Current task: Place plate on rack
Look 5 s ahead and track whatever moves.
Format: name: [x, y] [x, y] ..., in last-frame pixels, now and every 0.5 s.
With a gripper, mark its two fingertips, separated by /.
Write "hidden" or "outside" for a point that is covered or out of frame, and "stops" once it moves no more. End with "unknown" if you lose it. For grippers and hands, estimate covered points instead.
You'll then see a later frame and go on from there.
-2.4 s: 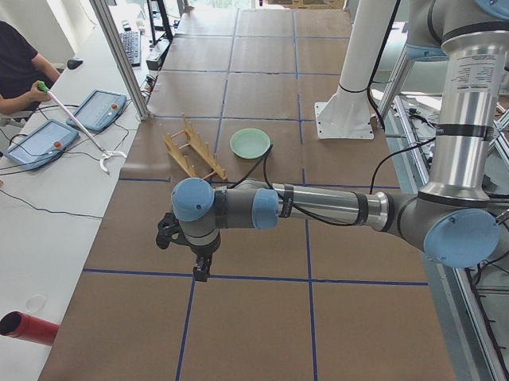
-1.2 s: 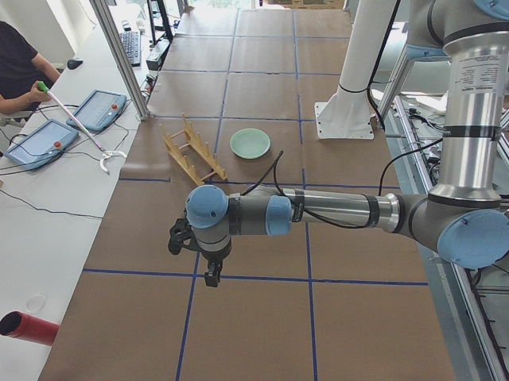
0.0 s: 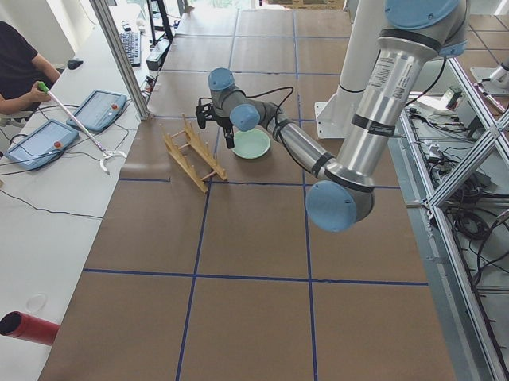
pale green plate: [250, 143] [250, 143] [250, 143] [250, 143] [248, 138] [245, 130] [229, 111] [203, 85] [180, 89] [170, 101] [169, 108]
black robot gripper: [230, 148]/[231, 146] [237, 142]/[238, 139] [244, 135]/[245, 133] [250, 134]/[250, 132] [250, 129]/[250, 127] [245, 116]/[245, 113] [228, 97]/[228, 94] [202, 75]/[203, 73] [182, 85]/[183, 82] [173, 98]/[174, 95] [172, 105]/[174, 102]

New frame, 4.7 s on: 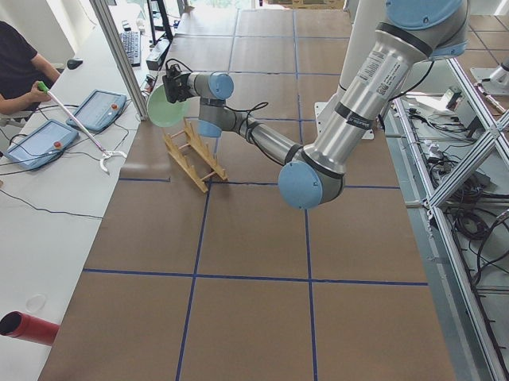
pale green plate: [168, 106] [170, 109] [172, 113] [174, 117] [176, 121] stops
black robot gripper: [171, 102]/[173, 99] [173, 107]/[174, 103] [174, 111]/[176, 108] [175, 114]/[177, 111] [177, 118]/[178, 115] [174, 121]/[176, 117] [167, 122]/[169, 117] [168, 145]/[170, 139] [189, 223]/[191, 218] [208, 275]/[210, 270] [224, 284]/[225, 278]

